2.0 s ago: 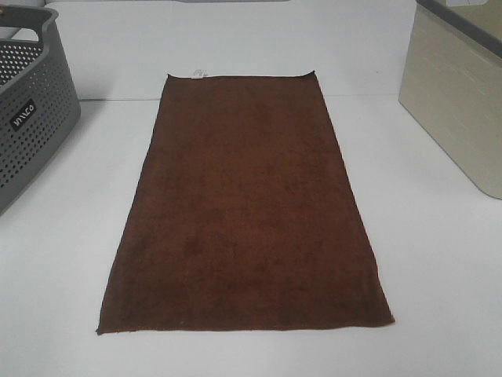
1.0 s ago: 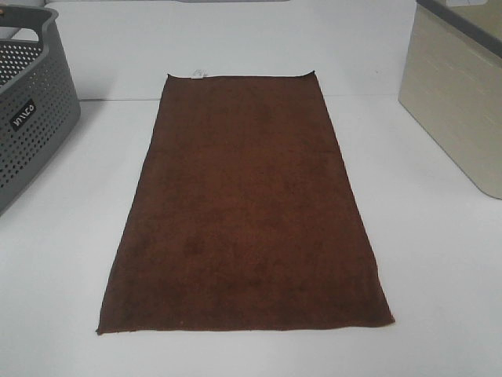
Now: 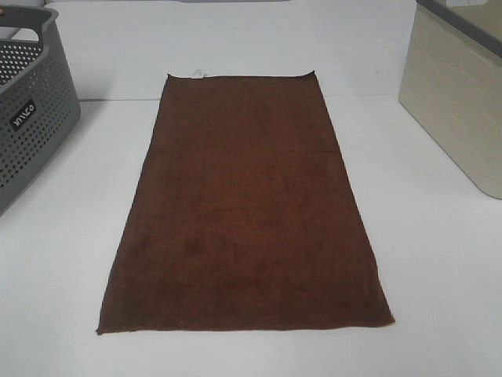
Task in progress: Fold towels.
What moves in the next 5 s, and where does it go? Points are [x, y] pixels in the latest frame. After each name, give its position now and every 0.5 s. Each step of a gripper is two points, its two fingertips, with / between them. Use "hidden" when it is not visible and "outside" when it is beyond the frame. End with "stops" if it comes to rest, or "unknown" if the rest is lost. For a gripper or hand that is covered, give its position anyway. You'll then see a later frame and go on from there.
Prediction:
left gripper: outside outside outside outside outside outside [14, 207]/[0, 234] [77, 243]/[40, 269] [99, 260]/[63, 282] [123, 267]/[89, 287] [144, 270]/[131, 280]
right gripper: outside outside outside outside outside outside [481, 243]/[500, 263] [408, 246]/[472, 265] [378, 260]/[432, 277] [365, 270]/[413, 288] [346, 280]/[363, 289]

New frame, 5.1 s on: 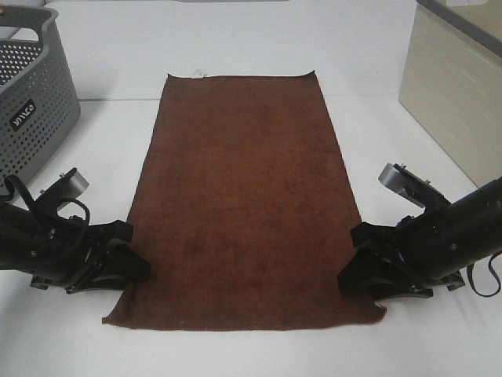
brown towel: [244, 209] [244, 213] [243, 217] [246, 238] [246, 221] [244, 170] [243, 153] [242, 129] [243, 130] [244, 132] [243, 136]
left gripper: [149, 271]/[143, 277] [136, 280]/[131, 287] [123, 290]/[119, 296] [112, 323]/[108, 329] [124, 288]/[120, 295] [135, 164]/[132, 169] [156, 100]/[152, 104] [161, 64]/[156, 69] [165, 69]/[160, 73] [164, 82]/[158, 87] [176, 80]/[150, 91]
right gripper: [340, 282]/[347, 288] [353, 282]/[360, 288] [367, 283]/[372, 288] [387, 327]/[392, 333] [376, 268]/[380, 273] [352, 159]/[356, 164] [331, 104]/[336, 108] [322, 69]/[327, 73] [318, 73]/[323, 76] [317, 76]/[324, 80] [306, 84]/[328, 90]

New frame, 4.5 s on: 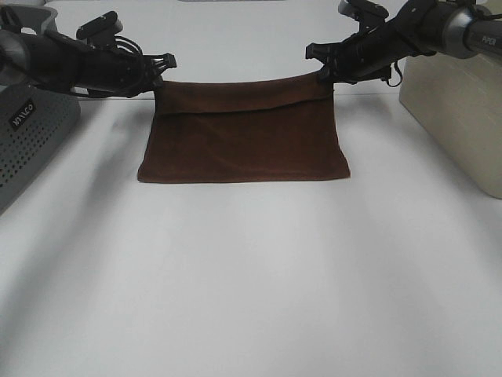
brown towel: [244, 132] [243, 136] [243, 138] [243, 138] [243, 138] [243, 138] [243, 138] [242, 146] [240, 164] [237, 172] [235, 145]
left gripper: [163, 82]/[158, 86] [175, 80]/[151, 90] [179, 82]/[140, 98] [164, 94]/[124, 116] [163, 131]/[120, 154] [166, 141]/[125, 160] [171, 158]/[144, 169] [157, 176]/[151, 180] [141, 194]/[135, 199] [129, 194]/[123, 198] [137, 119]/[132, 123]
right gripper: [318, 75]/[323, 79] [307, 83]/[328, 90] [301, 86]/[335, 97] [309, 82]/[347, 98] [324, 129]/[364, 146] [322, 145]/[362, 156] [314, 156]/[344, 164] [328, 169]/[333, 172] [336, 185]/[342, 188] [341, 184]/[347, 187] [329, 121]/[335, 123]

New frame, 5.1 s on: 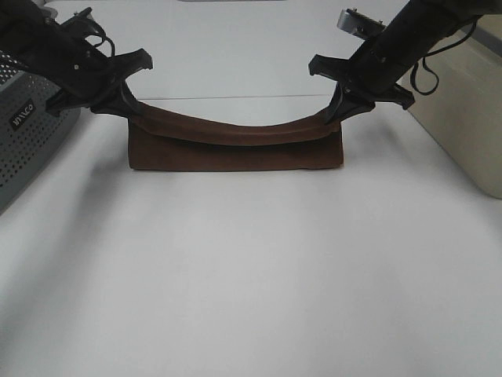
brown towel: [235, 143] [236, 147] [236, 150] [236, 150] [233, 149] [209, 139] [219, 136] [238, 140] [241, 143] stops
left gripper: [142, 111]/[136, 115] [151, 121]/[129, 132] [160, 131]/[124, 148] [162, 140]/[131, 156] [153, 142]/[147, 146] [137, 103]/[131, 107] [188, 88]/[181, 91] [245, 91]/[232, 98] [245, 60]/[215, 78] [233, 47]/[194, 70] [207, 54]/[168, 76]
right gripper: [325, 119]/[331, 122] [315, 126]/[336, 133] [306, 131]/[342, 143] [305, 128]/[353, 140] [307, 129]/[355, 140] [307, 133]/[357, 143] [310, 127]/[362, 138] [304, 110]/[356, 124] [277, 88]/[324, 111] [261, 86]/[303, 113] [256, 106]/[296, 131]

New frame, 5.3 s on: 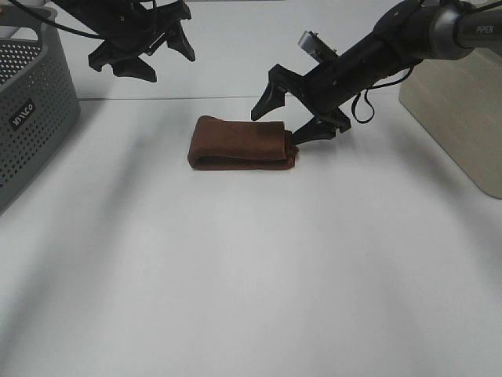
left gripper: [193, 58]/[155, 79] [165, 45]/[120, 56] [106, 12]/[53, 19] [72, 0]/[24, 16] outside outside outside outside outside outside outside
right gripper: [253, 117]/[293, 141] [280, 97]/[327, 113] [327, 56]/[386, 67] [392, 51]/[453, 62] [458, 145]/[500, 157] outside outside outside outside outside outside

